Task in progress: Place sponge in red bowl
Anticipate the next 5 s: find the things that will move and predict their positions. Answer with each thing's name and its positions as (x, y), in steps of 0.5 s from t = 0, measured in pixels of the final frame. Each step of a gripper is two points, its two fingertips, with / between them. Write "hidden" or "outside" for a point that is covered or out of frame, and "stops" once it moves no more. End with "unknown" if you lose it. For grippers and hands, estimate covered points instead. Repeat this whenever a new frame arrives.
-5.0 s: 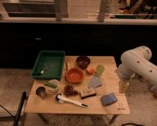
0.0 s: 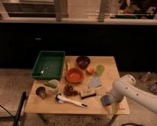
blue sponge: (109, 99) (109, 99) (109, 99) (109, 99) (109, 99) (109, 98) (108, 96) (108, 93) (107, 91) (106, 88) (106, 86)
robot's right gripper: (115, 113)/(108, 96) (115, 111)/(108, 94) (114, 110)/(107, 93) (114, 109)/(107, 93) (115, 109)/(108, 93) (113, 105)/(110, 98) (112, 101)/(112, 100) (114, 100)/(113, 99) (114, 98)/(114, 96) (111, 92)/(111, 91) (110, 88)/(109, 87)

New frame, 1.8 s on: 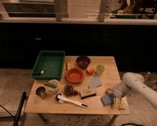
blue sponge: (109, 99) (109, 99) (109, 97) (108, 94) (107, 92) (107, 89) (106, 87) (104, 85) (102, 84) (99, 83) (97, 82)
robot's right gripper: (115, 109)/(108, 93) (113, 106)/(109, 96) (112, 102)/(111, 100) (113, 101)/(112, 100) (114, 99)/(114, 98) (114, 95)/(113, 94) (111, 89)/(111, 88) (107, 85)/(106, 84) (104, 81)/(104, 80) (102, 78)/(101, 78) (100, 76)/(99, 75)

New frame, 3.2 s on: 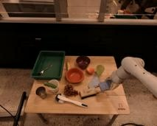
blue sponge: (106, 86) (103, 85) (101, 84) (99, 83) (96, 82) (94, 81) (91, 80) (89, 79) (86, 78) (84, 77) (82, 76)
robot's right gripper: (110, 88)/(109, 87) (107, 84)/(106, 83) (103, 79)/(103, 78) (100, 77)/(100, 76) (98, 76)/(97, 75) (95, 75)/(94, 74) (92, 75)/(91, 74) (90, 75)/(90, 74) (88, 76)/(88, 75) (87, 76)/(86, 76) (85, 77)/(84, 76)

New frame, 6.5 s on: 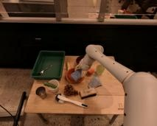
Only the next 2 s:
robot's right gripper: (80, 76)/(79, 75) (78, 74)/(77, 74) (79, 76)/(75, 73) (82, 78)/(71, 70) (82, 77)/(71, 69)

